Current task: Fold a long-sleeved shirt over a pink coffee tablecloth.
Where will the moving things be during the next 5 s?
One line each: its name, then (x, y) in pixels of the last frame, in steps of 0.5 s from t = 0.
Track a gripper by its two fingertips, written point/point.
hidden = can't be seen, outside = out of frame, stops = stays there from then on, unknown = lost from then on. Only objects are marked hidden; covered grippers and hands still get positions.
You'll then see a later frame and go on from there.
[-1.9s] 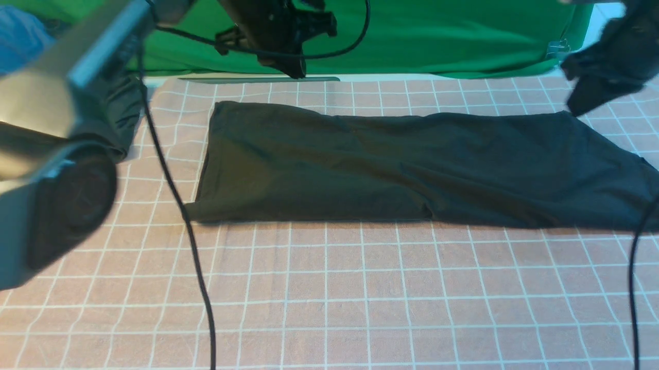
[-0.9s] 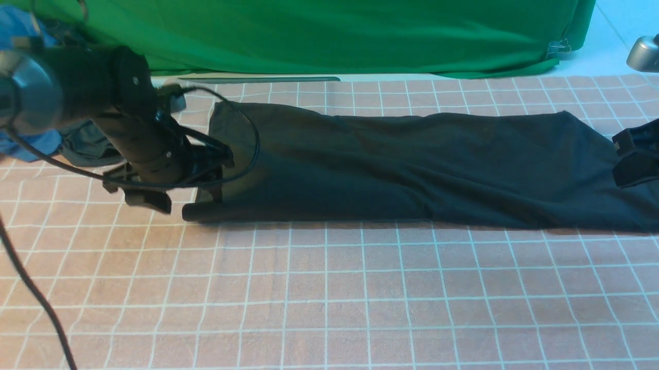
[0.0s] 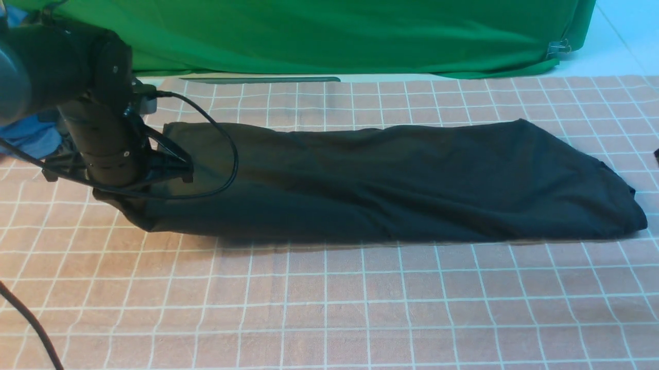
dark long-sleeved shirt: (377, 183) (369, 185) (363, 189) (361, 200) (359, 211) (358, 215) stops
robot's left gripper: (136, 209)/(139, 209) (117, 205)/(119, 205) (112, 210)/(115, 210) (100, 227)/(103, 227) (48, 223)/(83, 223) (199, 230)/(201, 229) (198, 253)/(199, 253) (250, 237)/(251, 237) (173, 276)/(174, 276) (244, 220)/(245, 220) (285, 240)/(286, 240)
robot's right gripper: outside (621, 196)/(658, 201) (608, 226)/(614, 227) (639, 239)/(646, 240) (629, 190)/(643, 191) (503, 173)/(506, 173) (518, 153)/(521, 152) (471, 182)/(473, 181) (450, 255)/(452, 254) (427, 215)/(429, 215) (435, 251)/(437, 250)

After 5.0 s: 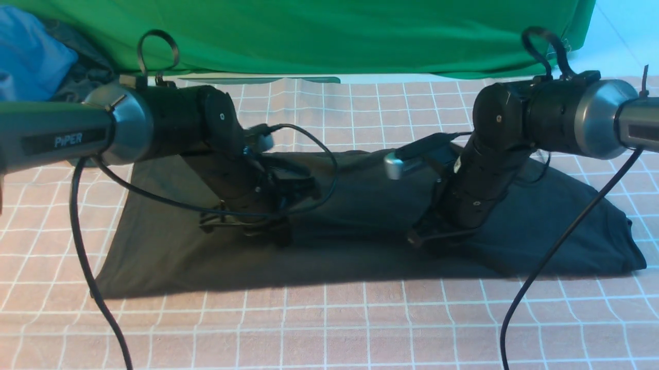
dark long-sleeved shirt: (355, 219) (342, 223) (339, 224) (339, 224) (360, 222) (381, 214) (326, 212) (283, 213) (274, 223) stops
robot's left gripper: (285, 240)/(286, 240) (240, 246)/(241, 246) (229, 216)/(230, 216) (235, 219)/(236, 219) (209, 177)/(210, 177) (132, 125)/(134, 125) (56, 119)/(58, 119) (37, 121)/(38, 121) (37, 125)/(38, 124) (62, 145)/(64, 144) (203, 175)/(205, 175)
robot's right gripper: (435, 251)/(437, 250) (525, 221)/(527, 220) (593, 187)/(602, 186) (567, 222)/(617, 221) (604, 211)/(613, 211) (593, 100)/(602, 102) (358, 44)/(368, 46) (197, 121)/(208, 121) (157, 173)/(171, 173) (198, 137)/(233, 132) (402, 104)/(405, 103)

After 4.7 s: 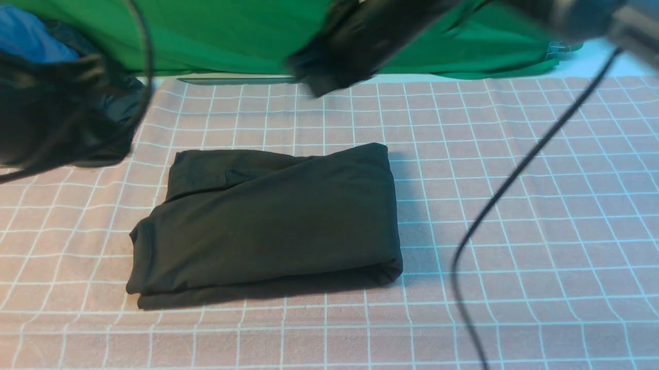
robot's left gripper: (114, 143)/(116, 143) (236, 209)/(237, 208) (243, 247)/(244, 247) (219, 232)/(220, 232) (228, 199)/(229, 199) (236, 177)/(237, 177) (239, 178)/(240, 178) (218, 154)/(219, 154) (216, 186)/(218, 186) (201, 188)/(232, 188) (203, 182)/(235, 183)
robot's right gripper: (303, 89)/(311, 87) (406, 170)/(409, 169) (367, 232)/(369, 230) (400, 251)/(402, 250) (416, 269)/(418, 267) (415, 268)/(417, 267) (413, 265)/(416, 264) (412, 264)/(414, 262) (411, 262)/(413, 261) (409, 261)/(412, 259) (406, 259)/(408, 258)

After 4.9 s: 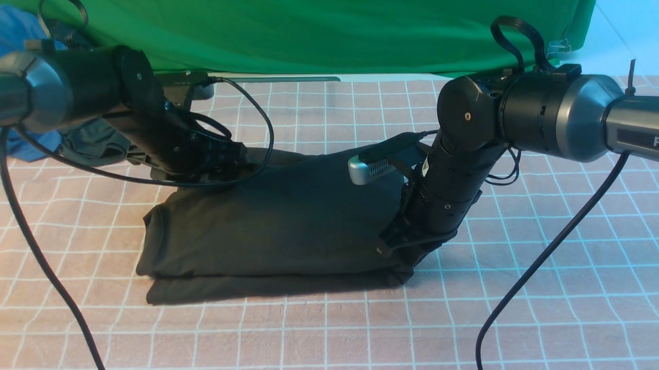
robot's left gripper: (201, 181)/(234, 181) (209, 194)/(234, 196) (218, 162)/(219, 162) (219, 178)/(230, 180) (217, 191)/(238, 194) (221, 171)/(223, 172) (214, 141)/(216, 141) (213, 142)/(220, 143) (215, 155)/(224, 154) (201, 240)/(202, 240) (184, 224)/(185, 224)
robot's right gripper: (406, 259)/(408, 258) (405, 259)/(407, 257) (405, 258)/(407, 257) (404, 258)/(407, 257) (404, 258)/(406, 257) (404, 258)/(406, 257) (402, 257)/(405, 256) (400, 253)/(402, 252) (383, 209)/(386, 207) (371, 247)/(373, 246) (399, 229)/(402, 228)

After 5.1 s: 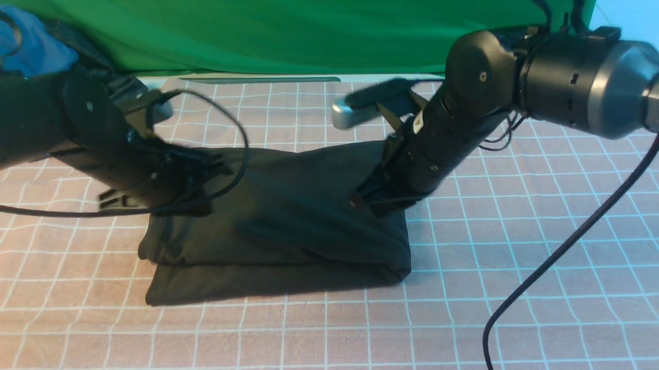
robot's left gripper: (207, 209)/(208, 208) (288, 245)/(289, 245) (247, 227)/(248, 227) (108, 146)/(110, 145) outside outside outside outside outside (43, 317)/(44, 316) (40, 316)/(41, 316)
robot's right gripper: (375, 211)/(377, 210) (379, 251)/(382, 250) (396, 252)/(399, 251) (453, 113)/(456, 112) outside outside outside outside outside outside outside

